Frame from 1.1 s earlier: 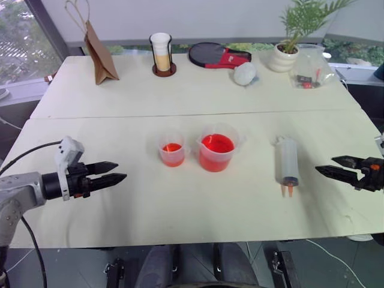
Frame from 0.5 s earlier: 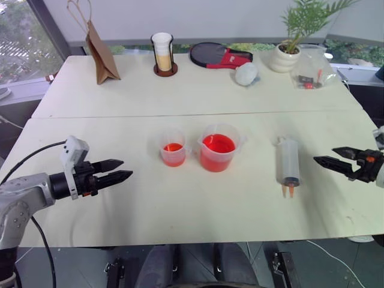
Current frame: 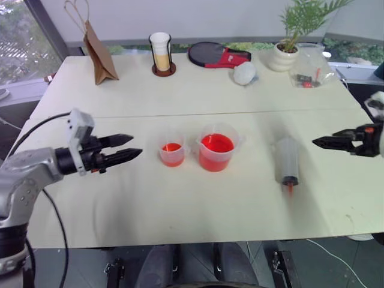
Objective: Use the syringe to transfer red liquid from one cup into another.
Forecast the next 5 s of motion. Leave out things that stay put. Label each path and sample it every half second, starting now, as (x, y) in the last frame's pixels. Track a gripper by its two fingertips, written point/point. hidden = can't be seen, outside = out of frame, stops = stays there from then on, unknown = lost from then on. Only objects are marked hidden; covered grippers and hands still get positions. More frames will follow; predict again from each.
clear syringe with orange tip: (289, 162) (292, 163) (296, 164) (245, 59) (223, 96) (220, 106) (218, 110) (219, 110) (219, 108) (216, 108) (232, 85)
left gripper: (134, 137)/(143, 150) (167, 129)/(172, 149) (173, 132)/(178, 153) (160, 96)/(164, 116) (170, 76)/(173, 97) (200, 47)/(206, 72) (217, 64)/(221, 80) (226, 70)/(228, 74) (223, 58)/(226, 70) (211, 43)/(217, 77) (153, 70)/(159, 91)
right gripper: (312, 141)/(331, 134) (279, 155)/(294, 148) (283, 158)/(294, 145) (234, 58)/(252, 53) (212, 100)/(227, 88) (209, 109)/(223, 97) (207, 113)/(221, 101) (208, 114)/(222, 102) (207, 113)/(222, 102) (204, 116)/(218, 105) (218, 94)/(235, 82)

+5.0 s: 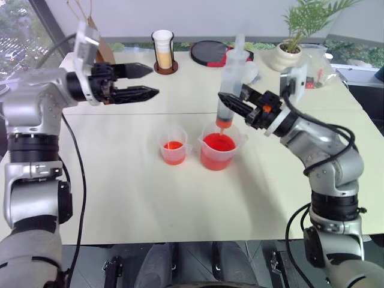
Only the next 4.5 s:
clear syringe with orange tip: (232, 85) (187, 72) (162, 101) (166, 104) (166, 107) (165, 108) (164, 104) (193, 66) (300, 63) (286, 156)
left gripper: (153, 70)/(159, 91) (136, 60)/(147, 82) (137, 40)/(147, 67) (162, 45)/(167, 62) (164, 62)/(167, 67) (162, 63)/(166, 72) (151, 48)/(161, 68) (128, 84)/(135, 99) (170, 111)/(173, 133) (188, 130)/(190, 151)
right gripper: (218, 94)/(235, 82) (175, 68)/(193, 54) (152, 110)/(165, 96) (156, 113)/(168, 99) (157, 114)/(169, 101) (155, 110)/(167, 97) (152, 106)/(165, 93) (180, 69)/(197, 56) (289, 56)/(306, 51) (275, 148)/(289, 143)

